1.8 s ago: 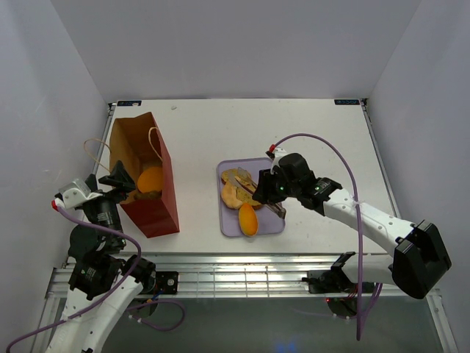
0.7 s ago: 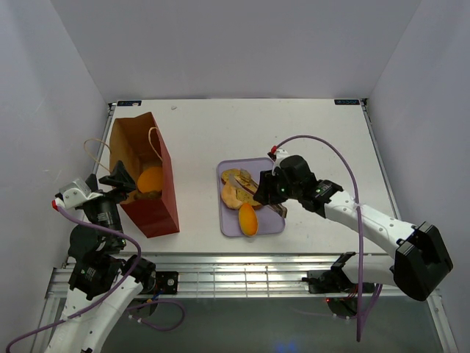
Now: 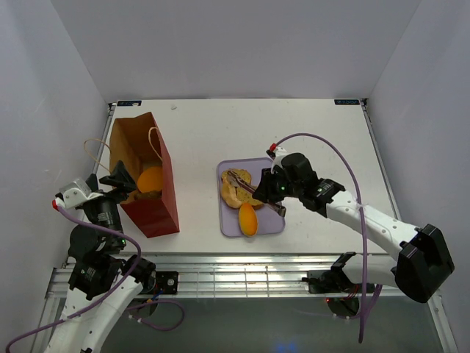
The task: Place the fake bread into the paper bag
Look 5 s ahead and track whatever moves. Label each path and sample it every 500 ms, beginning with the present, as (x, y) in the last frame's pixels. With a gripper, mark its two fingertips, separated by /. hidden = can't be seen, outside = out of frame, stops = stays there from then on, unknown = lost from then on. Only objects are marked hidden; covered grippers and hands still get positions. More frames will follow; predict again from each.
pale croissant: (230, 193) (221, 167) (197, 140) (165, 124) (138, 123) (138, 152) (148, 164) (149, 160) stops
metal tongs: (256, 193) (250, 170) (232, 142) (205, 123) (180, 120) (170, 122) (185, 124) (220, 143) (255, 176) (272, 203) (277, 223)
robot's right gripper: (253, 195)/(256, 195) (248, 174)/(251, 173) (232, 142)/(234, 140) (208, 129)/(210, 128) (178, 122)/(180, 120) (171, 132)/(175, 127) (177, 129)/(181, 125) (221, 148)/(227, 144) (257, 181)/(263, 178) (271, 210)/(279, 207) (275, 231)/(285, 227)

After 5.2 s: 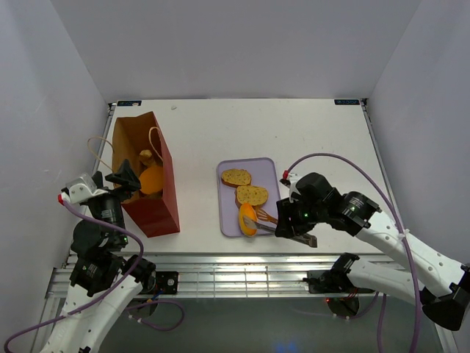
orange oval bread roll: (248, 219) (248, 219) (249, 219) (248, 218) (245, 207) (227, 164) (167, 104) (131, 122) (130, 127) (128, 126) (140, 174)
metal tongs: (278, 228) (276, 230) (275, 230) (274, 230) (273, 221) (263, 187) (208, 130) (177, 141) (173, 144) (172, 143) (170, 140)
robot's right gripper: (276, 234)/(286, 230) (273, 238)/(284, 233) (273, 237)/(285, 232) (273, 235)/(281, 232) (270, 225)/(277, 222) (263, 195)/(270, 191) (210, 137)/(217, 132) (179, 146)/(185, 142) (175, 152)/(182, 147) (174, 152)/(182, 146) (172, 149)/(181, 142)

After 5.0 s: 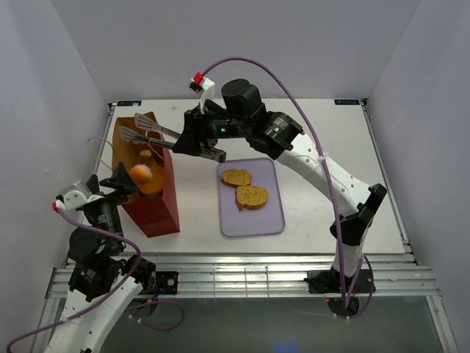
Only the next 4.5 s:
orange oval bread roll: (140, 174) (140, 182) (146, 182) stops
metal tongs: (170, 140) (173, 138) (243, 122) (287, 160) (303, 180) (301, 184) stops
robot's left gripper: (94, 174)/(119, 162) (94, 174)/(119, 162) (94, 174)/(119, 162) (95, 173)/(119, 162) (96, 173)/(121, 162) (96, 173)/(121, 162) (95, 173)/(121, 162) (107, 153)/(137, 144) (115, 161)/(145, 155) (113, 165)/(143, 158)
robot's right gripper: (172, 149)/(181, 142) (176, 145)/(184, 138) (241, 128)/(251, 125) (294, 174)/(305, 173) (297, 180)/(309, 181) (294, 186)/(311, 187) (290, 180)/(310, 181) (292, 137)/(315, 138) (293, 160)/(316, 160) (294, 163)/(317, 164)

